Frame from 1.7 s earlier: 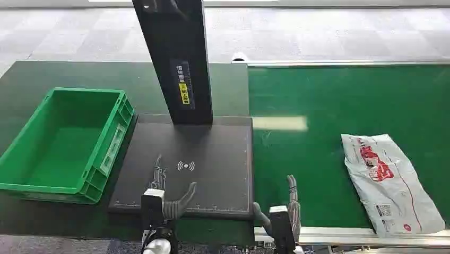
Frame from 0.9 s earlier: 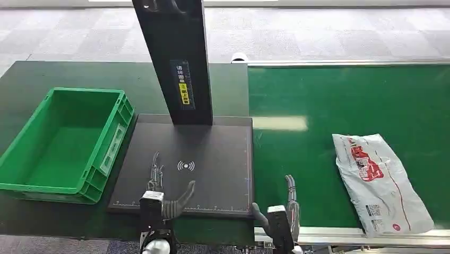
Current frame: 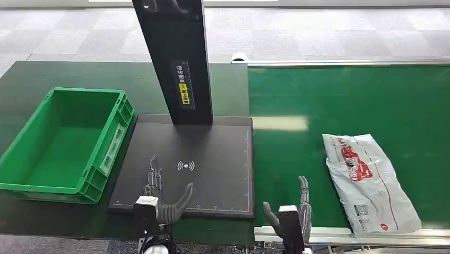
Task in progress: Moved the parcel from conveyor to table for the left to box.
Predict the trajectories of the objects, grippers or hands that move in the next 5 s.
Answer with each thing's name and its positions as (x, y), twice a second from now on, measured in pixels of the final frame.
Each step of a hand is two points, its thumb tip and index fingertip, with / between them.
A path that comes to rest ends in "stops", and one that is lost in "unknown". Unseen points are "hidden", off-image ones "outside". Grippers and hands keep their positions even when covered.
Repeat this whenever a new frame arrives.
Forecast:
white plastic parcel with red print: (368, 184) (362, 184) (355, 184) (349, 183) (345, 182) (355, 163) (384, 140) (337, 150) (248, 157) (238, 159) (234, 140)
left robot hand: (191, 185)/(154, 154) (195, 187)/(162, 155) (200, 189)/(169, 156) (200, 189)/(169, 155) (199, 188)/(167, 155) (196, 188)/(163, 156) (192, 189)/(158, 159) (185, 188)/(149, 160) (180, 184)/(140, 157) (175, 182)/(133, 156) (172, 181)/(129, 156)
right robot hand: (266, 203)/(301, 177) (314, 190)/(337, 163) (355, 178)/(368, 151) (352, 182)/(361, 153) (349, 181)/(353, 155) (364, 162)/(373, 147) (396, 154)/(415, 145) (356, 164)/(375, 151) (266, 165)/(280, 147) (252, 166)/(267, 149) (253, 148)/(268, 131)

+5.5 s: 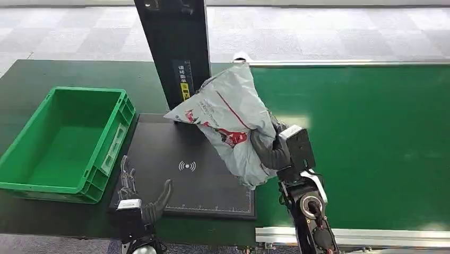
white plastic parcel with red print: (229, 123) (222, 125) (215, 134) (211, 149) (206, 161) (205, 167) (205, 168) (205, 168) (206, 168) (208, 167) (210, 163)
left robot hand: (169, 180)/(126, 156) (168, 180)/(125, 157) (167, 180)/(125, 158) (169, 180)/(127, 157) (172, 181)/(130, 156) (173, 181)/(131, 156) (173, 179)/(131, 152) (174, 173)/(137, 139) (196, 171)/(172, 127) (214, 175)/(226, 134) (228, 174)/(235, 143)
right robot hand: (254, 132)/(268, 114) (247, 130)/(262, 116) (240, 133)/(256, 122) (231, 144)/(246, 133) (219, 154)/(236, 141) (214, 159)/(234, 146) (251, 169)/(285, 155) (341, 195)/(411, 178) (331, 199)/(396, 186) (283, 192)/(331, 172) (266, 187)/(306, 165)

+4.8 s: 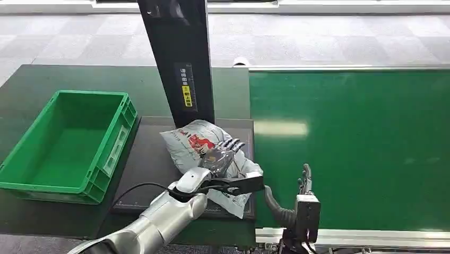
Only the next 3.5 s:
white plastic parcel with red print: (212, 164) (208, 159) (203, 157) (165, 119) (93, 84) (104, 88) (78, 93) (58, 97)
left robot hand: (229, 175)/(238, 140) (226, 172)/(229, 149) (217, 168)/(221, 147) (150, 121)/(143, 93) (82, 91)/(62, 66) (107, 88)/(91, 67) (73, 90)/(49, 71) (46, 91)/(15, 74)
right robot hand: (266, 187)/(307, 165) (265, 189)/(304, 166) (268, 197)/(307, 176) (276, 201)/(316, 182) (274, 201)/(313, 185) (268, 201)/(304, 184) (264, 203)/(300, 184) (261, 203)/(296, 184)

